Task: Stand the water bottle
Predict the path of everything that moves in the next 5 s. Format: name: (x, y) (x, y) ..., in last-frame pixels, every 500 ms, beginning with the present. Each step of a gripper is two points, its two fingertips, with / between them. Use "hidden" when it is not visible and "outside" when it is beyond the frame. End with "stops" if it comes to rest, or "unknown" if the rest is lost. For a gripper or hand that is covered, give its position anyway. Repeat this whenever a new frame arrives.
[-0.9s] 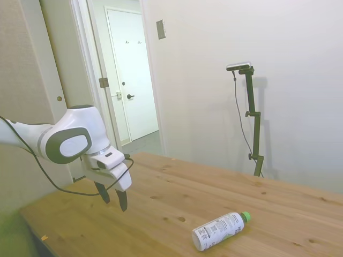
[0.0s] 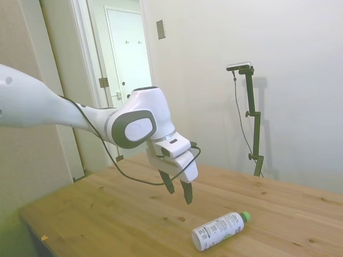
white bottle with green cap: (220, 231) (220, 231) (220, 231) (220, 231) (220, 231) (219, 230) (212, 226) (207, 218) (191, 179) (211, 169) (215, 170)
gripper: (176, 199)/(161, 191) (210, 204)/(194, 194) (248, 211)/(231, 201) (253, 221)/(237, 210) (255, 227)/(239, 216) (249, 227)/(236, 217) (241, 224)/(235, 219) (234, 211)/(230, 207) (216, 164)/(213, 161) (225, 154)/(223, 151) (228, 152)/(227, 149)

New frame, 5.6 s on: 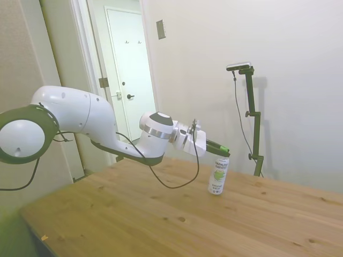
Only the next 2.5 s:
white bottle with green cap: (219, 172) (220, 175) (211, 177) stops
gripper: (228, 154)/(228, 152) (229, 157)/(229, 155) (228, 158)/(227, 154) (228, 159)/(227, 152) (225, 156)/(223, 148) (208, 145)/(205, 139)

